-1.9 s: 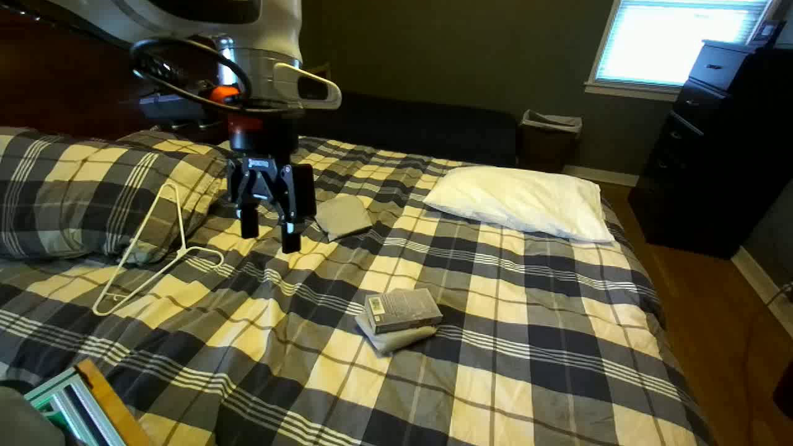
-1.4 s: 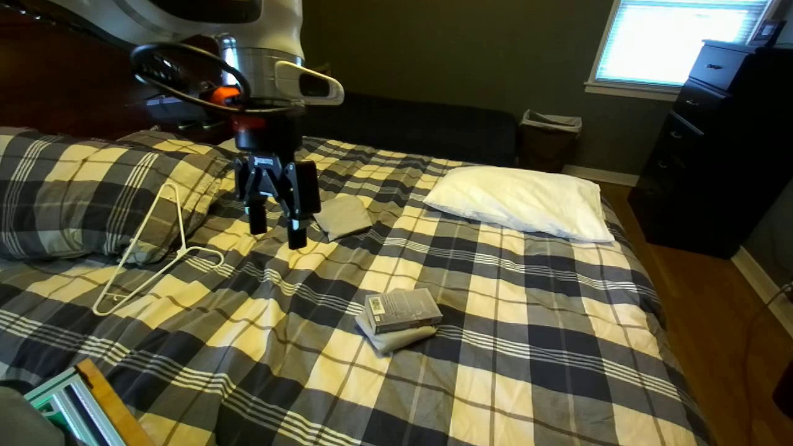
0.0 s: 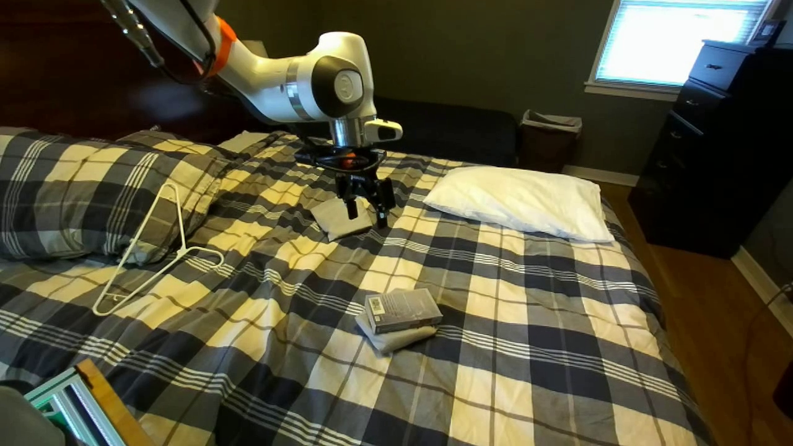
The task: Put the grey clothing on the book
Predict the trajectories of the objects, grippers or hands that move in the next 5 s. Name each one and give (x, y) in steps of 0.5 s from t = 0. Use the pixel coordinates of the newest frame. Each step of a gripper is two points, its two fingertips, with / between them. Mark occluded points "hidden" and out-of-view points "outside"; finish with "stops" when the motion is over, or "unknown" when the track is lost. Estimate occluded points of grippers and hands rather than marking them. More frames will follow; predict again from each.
gripper: (384, 228)/(356, 219) (396, 220)/(369, 209) (369, 224)/(343, 213) (371, 223)/(348, 209) (359, 235)/(342, 215) (355, 241)/(342, 220) (356, 239)/(344, 218) (351, 238)/(339, 217) (350, 240)/(339, 222) (353, 240)/(340, 219) (349, 235)/(334, 216)

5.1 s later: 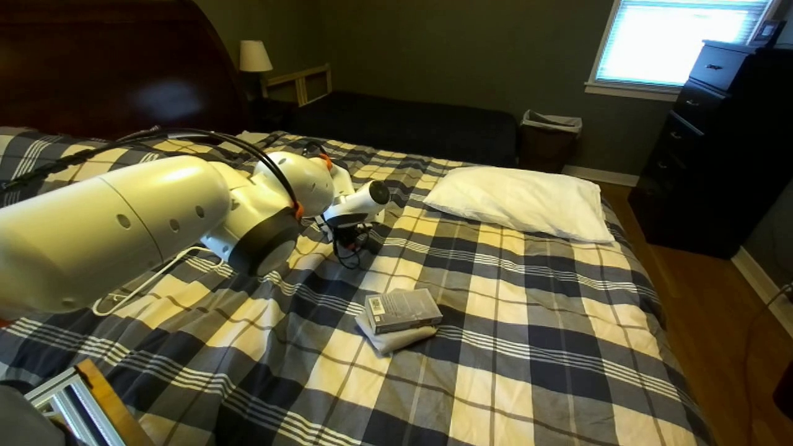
gripper: (346, 234)/(332, 216) (341, 231)/(336, 225) (348, 236)/(340, 220) (351, 241)/(341, 219) (352, 240)/(340, 220) (343, 237)/(337, 228) (341, 230)/(341, 230) (340, 211)/(340, 211) (353, 226)/(352, 225) (351, 229)/(351, 227) (356, 235)/(352, 220)

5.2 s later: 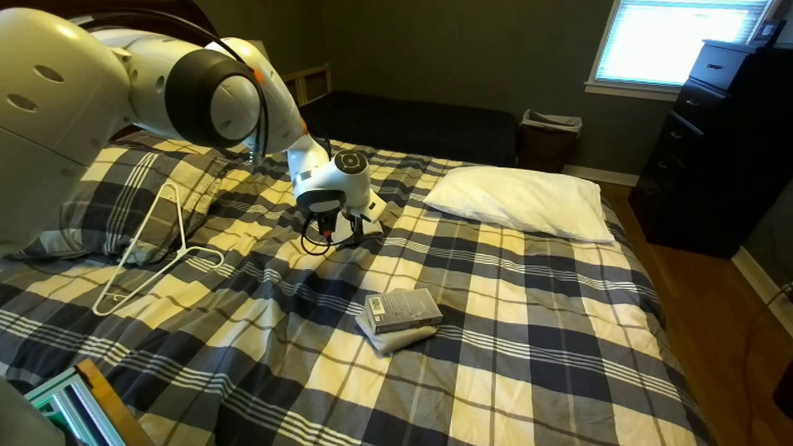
gripper: (358, 239)/(354, 218) (368, 246)/(363, 220) (359, 248)/(353, 223) (357, 248)/(350, 224) (366, 249)/(358, 225) (354, 239)/(346, 219) (342, 229)/(339, 222) (342, 223)/(341, 222) (347, 209)/(346, 207) (353, 203)/(352, 202) (349, 216)/(348, 214)

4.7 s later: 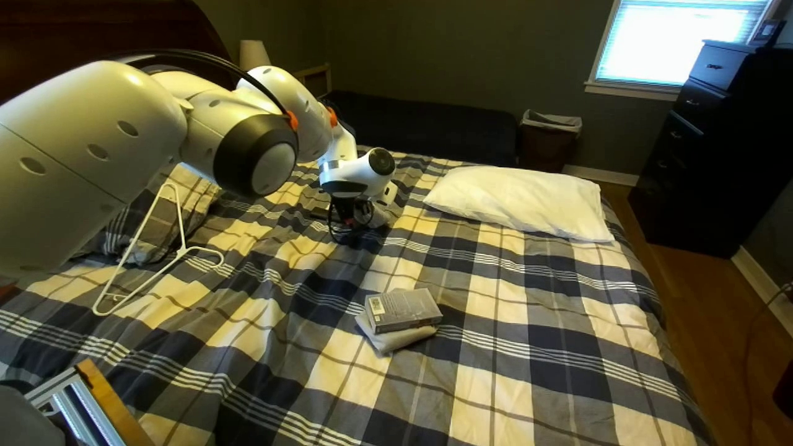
grey folded clothing: (361, 212) (361, 223) (365, 233) (355, 242) (336, 264) (364, 262) (373, 257) (368, 263) (371, 281) (380, 304) (383, 313)
gripper: (353, 205)/(353, 204) (347, 221)/(346, 219) (351, 216)/(351, 214) (339, 222)/(339, 220) (327, 249)/(326, 247) (357, 248)/(356, 246) (367, 241)/(366, 239) (355, 246)/(354, 244) (366, 279)/(365, 277) (380, 317)/(379, 314) (409, 334)/(401, 315)

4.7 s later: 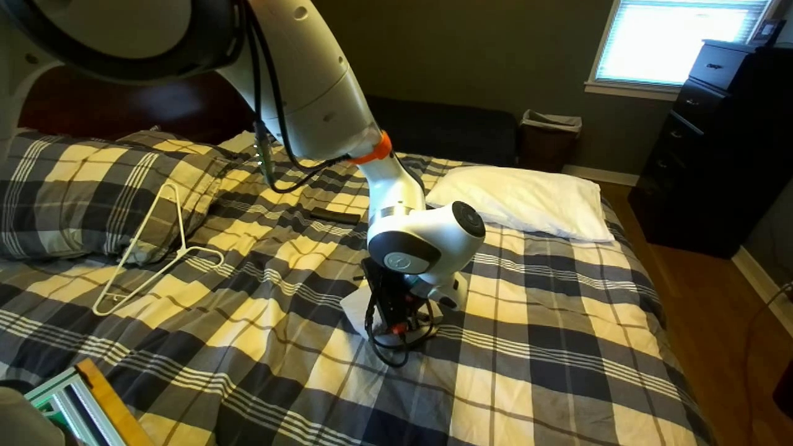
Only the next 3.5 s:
gripper: (387, 324)/(384, 318) (412, 342)/(403, 316) (388, 319)/(369, 293) (399, 304)/(378, 284) (398, 319)/(382, 295) (407, 333)/(393, 307) (426, 330)/(411, 304) (418, 315)/(401, 291)

